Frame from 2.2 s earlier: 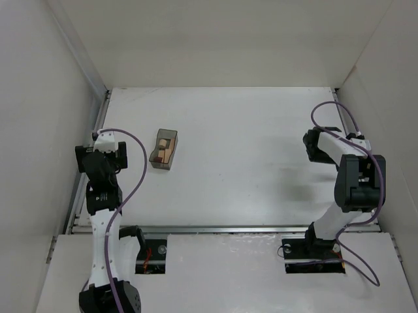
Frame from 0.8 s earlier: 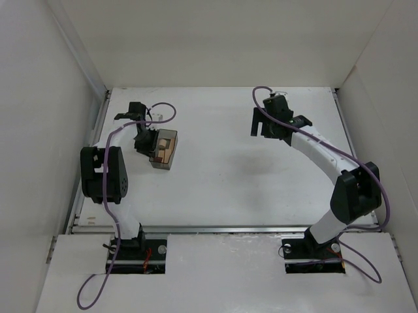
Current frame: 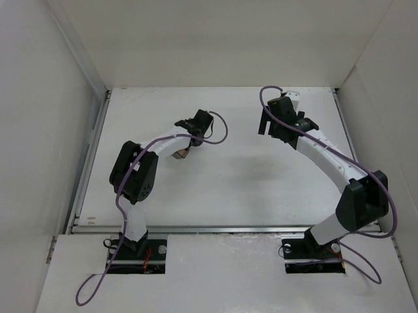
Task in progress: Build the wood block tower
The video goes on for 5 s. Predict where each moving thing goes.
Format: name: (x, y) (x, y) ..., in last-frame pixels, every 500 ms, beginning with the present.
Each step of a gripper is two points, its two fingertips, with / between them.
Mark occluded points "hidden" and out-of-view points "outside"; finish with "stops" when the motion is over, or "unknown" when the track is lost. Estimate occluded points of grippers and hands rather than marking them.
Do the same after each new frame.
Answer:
smoky clear plastic bin: (185, 144) (193, 151) (193, 149) (193, 148) (194, 148) (194, 148) (194, 148) (193, 147) (192, 147) (190, 146) (188, 146)
small light wood cube: hidden hidden hidden (233, 168) (254, 182) (274, 193) (292, 196) (306, 193) (318, 190) (328, 189) (330, 187)
long light wood block: (183, 152) hidden (189, 153) (189, 152) (191, 154) (191, 153) (191, 154) (189, 154) (188, 153) (186, 153) (185, 152)
robot's left gripper: (172, 141)/(173, 142) (185, 147)/(189, 152) (178, 130)/(193, 139) (188, 144)/(196, 149) (188, 143)/(195, 147) (186, 142)/(194, 146) (188, 143)/(196, 147) (186, 142)/(193, 146) (186, 142)/(193, 145) (184, 142)/(191, 145) (181, 141)/(189, 144)
robot's right gripper: (266, 128)/(288, 132) (268, 132)/(291, 136) (268, 132)/(290, 136) (262, 137)/(284, 139) (244, 172)/(262, 173) (255, 186)/(276, 191) (270, 193)/(292, 201) (308, 157)/(321, 174) (311, 177)/(321, 195) (322, 176)/(331, 195) (325, 174)/(331, 190)

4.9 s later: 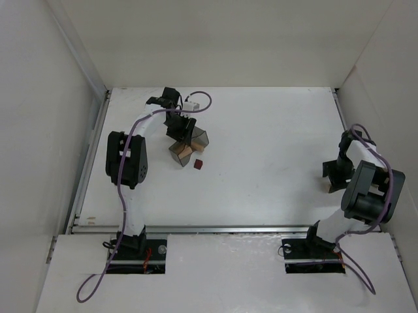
smoky clear plastic bin: (189, 146) (187, 144) (187, 144) (185, 142) (184, 141) (181, 139) (176, 133) (175, 129) hidden (159, 140) (154, 141)
small light wood cube: (331, 187) (327, 189) (324, 189) (319, 190) (314, 192) (314, 192) stops
long light wood block: (197, 146) (196, 145) (195, 144) (193, 143) (192, 142) (190, 139) (184, 134) hidden (194, 136) stops
long light wood block: (181, 149) (180, 147) (179, 147) (177, 146) (176, 145) (174, 142) (170, 138) (175, 137) stops
long light wood block: (185, 153) (184, 151) (183, 150) (181, 148) (180, 148) (178, 145) (175, 140) (179, 140) stops
robot's left gripper: (182, 142)/(190, 145) (181, 140)/(189, 143) (181, 140)/(188, 143) (178, 138)/(185, 140) (177, 137)/(185, 140) (176, 136)/(183, 138) (168, 128)/(176, 131) (170, 122)/(177, 129) (170, 110)/(179, 115) (149, 134)/(155, 132) (148, 147)/(150, 142)
robot's right gripper: (325, 178)/(331, 192) (316, 159)/(331, 177) (328, 162)/(348, 166) (321, 177)/(344, 170) (305, 184)/(322, 170) (301, 150)/(323, 141) (301, 148)/(325, 143) (301, 143)/(326, 141) (302, 143)/(326, 144) (308, 145)/(332, 149) (323, 149)/(346, 159)

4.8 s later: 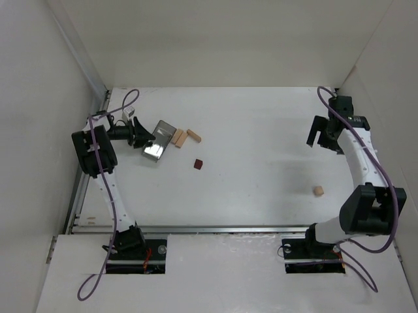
smoky clear plastic bin: (159, 141) (147, 140) (150, 141) stops
small light wood cube: (318, 191) (317, 191) (317, 191) (316, 189) (316, 188) (310, 179) (297, 158) (271, 130) hidden hidden hidden
robot's left gripper: (153, 143)/(155, 138) (138, 138)/(142, 136) (135, 136)/(140, 134) (134, 136)/(139, 134) (133, 134)/(138, 132) (132, 132)/(137, 130) (132, 132)/(137, 130) (157, 108)/(167, 113) (208, 123)/(214, 138) (211, 119)/(216, 132) (218, 125)/(220, 131)
robot's right gripper: (314, 145)/(338, 152) (326, 161)/(344, 177) (317, 176)/(327, 194) (317, 179)/(323, 192) (316, 179)/(323, 190) (312, 181)/(320, 191) (311, 182)/(316, 188) (254, 122)/(259, 122) (223, 118)/(226, 118) (215, 124)/(216, 124) (215, 126)/(216, 126)

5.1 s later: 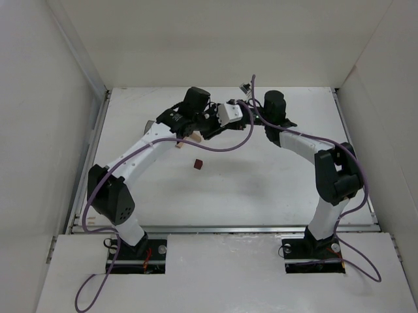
long light wood block: (181, 140) (181, 140) (181, 140) hidden hidden (181, 140) (181, 140) (181, 140) (180, 142) (175, 149) (170, 156)
robot's left gripper: (218, 125)/(220, 131) (217, 127)/(220, 133) (212, 142)/(215, 147) (220, 150)/(223, 155) (220, 153)/(226, 161) (207, 132)/(217, 136) (196, 135)/(204, 135) (193, 127)/(204, 134) (195, 127)/(194, 142) (194, 137)/(194, 140) (212, 115)/(213, 117)
robot's right gripper: (215, 126)/(217, 126) (220, 127)/(225, 129) (262, 123)/(274, 131) (285, 121)/(299, 131) (285, 125)/(300, 134) (285, 125)/(300, 134) (285, 126)/(299, 135) (285, 127)/(299, 136) (282, 128)/(297, 137) (282, 128)/(297, 137) (265, 125)/(278, 130)

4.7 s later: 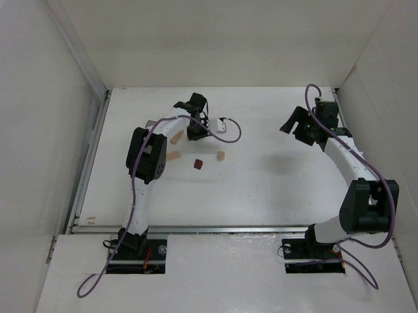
long light wood block: hidden hidden (232, 118) (234, 123) hidden hidden (253, 125) (247, 146) (229, 171) (222, 174) (217, 176)
robot's left gripper: (197, 137)/(197, 139) (226, 108)/(227, 111) (233, 121)/(234, 124) (232, 123)/(233, 126) (232, 125)/(233, 128) (233, 126)/(234, 129) (227, 119)/(234, 134) (184, 117)/(192, 125) (176, 123)/(184, 130) (170, 125)/(179, 131) (170, 126)/(180, 133)
robot's right gripper: (281, 129)/(295, 136) (243, 121)/(253, 124) (233, 114)/(239, 117) (232, 118)/(237, 120) (232, 122)/(238, 124) (233, 122)/(237, 123) (239, 119)/(243, 120) (251, 142)/(256, 139) (229, 170)/(229, 165) (217, 177)/(217, 172) (219, 187)/(218, 167)

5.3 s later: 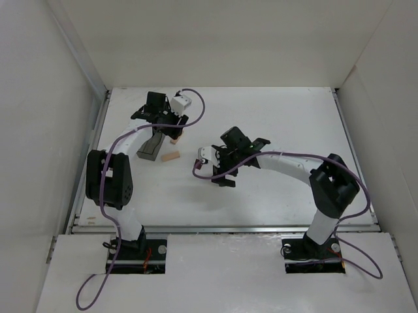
long light wood block: (176, 136) (176, 136) (177, 137) (185, 130) (204, 112) (221, 121) hidden hidden hidden (241, 139) (240, 169)
robot's left gripper: (171, 126)/(180, 133) (177, 132)/(185, 138) (176, 132)/(185, 138) (179, 135)/(183, 137) (201, 111)/(204, 115) (217, 122)/(219, 127) (219, 124)/(221, 129) (220, 123)/(222, 128) (219, 118)/(227, 134) (182, 103)/(203, 118) (142, 114)/(168, 120)
robot's right gripper: (219, 185)/(218, 165) (220, 158)/(227, 135) (225, 145)/(237, 123) (235, 127)/(255, 117) (238, 106)/(251, 106) (224, 117)/(230, 119) (224, 119)/(229, 121) (221, 123)/(225, 124) (222, 122)/(224, 123) (242, 136)/(245, 137) (238, 167)/(241, 166)

